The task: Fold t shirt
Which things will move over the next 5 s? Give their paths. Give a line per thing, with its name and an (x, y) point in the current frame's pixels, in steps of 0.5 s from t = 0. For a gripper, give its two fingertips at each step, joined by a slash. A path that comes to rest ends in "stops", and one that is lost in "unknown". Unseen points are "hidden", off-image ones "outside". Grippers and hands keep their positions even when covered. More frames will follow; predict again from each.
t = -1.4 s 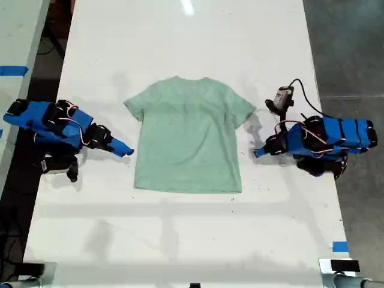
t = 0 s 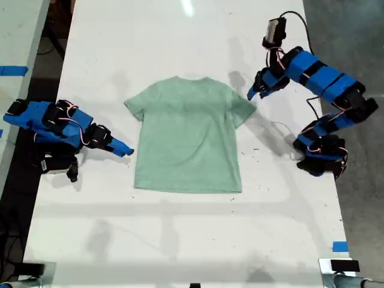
robot's right gripper: (258, 94)/(266, 94) (253, 103)/(260, 103) (240, 95)/(241, 95) (203, 105)/(204, 105) (195, 119)/(201, 116) (231, 93)/(232, 92) (256, 133)/(257, 133) (259, 139)/(260, 139) stops

